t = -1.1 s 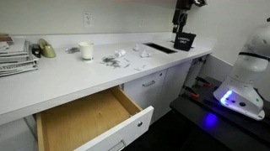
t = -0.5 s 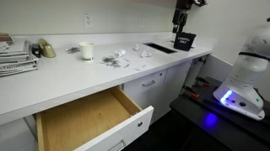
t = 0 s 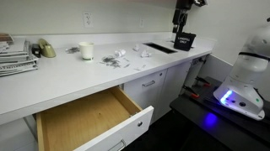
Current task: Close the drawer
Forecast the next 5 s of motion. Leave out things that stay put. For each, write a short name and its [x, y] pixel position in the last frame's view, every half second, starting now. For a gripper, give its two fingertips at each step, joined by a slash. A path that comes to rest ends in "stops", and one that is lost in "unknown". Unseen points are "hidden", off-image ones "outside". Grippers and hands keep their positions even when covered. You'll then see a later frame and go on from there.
gripper: [179, 33]/[174, 33] [179, 33]/[174, 33] [174, 36]/[175, 39] [162, 47]/[169, 55] [159, 59]/[170, 70] [154, 63]/[168, 74] [150, 90]/[173, 102] [152, 115]/[161, 117] [155, 129]/[155, 129] [147, 126]/[148, 126] [137, 132]/[137, 132]

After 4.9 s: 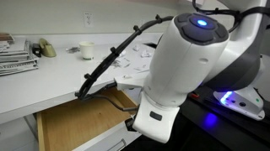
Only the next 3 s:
wooden drawer with white front: [94, 123] [94, 123] [87, 121] [78, 119] [75, 116] [73, 114] [73, 114]
gripper: [139, 130]/[139, 130] [131, 132]/[131, 132] [123, 122]/[123, 122] [112, 107]/[113, 107] [107, 100]/[107, 100] [106, 100]/[106, 100] [109, 99]/[109, 98]

